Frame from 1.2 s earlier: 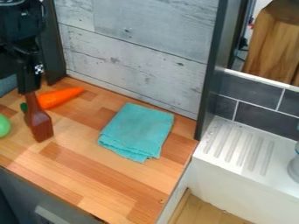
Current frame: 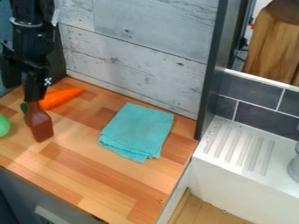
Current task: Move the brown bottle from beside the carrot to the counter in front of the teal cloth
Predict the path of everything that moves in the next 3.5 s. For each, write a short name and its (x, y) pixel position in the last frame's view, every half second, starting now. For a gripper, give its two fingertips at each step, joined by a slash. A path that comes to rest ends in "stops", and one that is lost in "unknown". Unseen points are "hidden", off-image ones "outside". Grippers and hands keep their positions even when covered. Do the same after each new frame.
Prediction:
brown bottle: (37, 119) (35, 114) (33, 109) (51, 121) (82, 146) (107, 165) (104, 165) (103, 166)
black robot gripper: (34, 100)/(11, 86) (31, 96)/(12, 86) (27, 92)/(12, 86) (44, 105)/(30, 100) (74, 130)/(60, 125) (99, 148)/(84, 142) (106, 142)/(81, 133) (111, 136)/(79, 126)

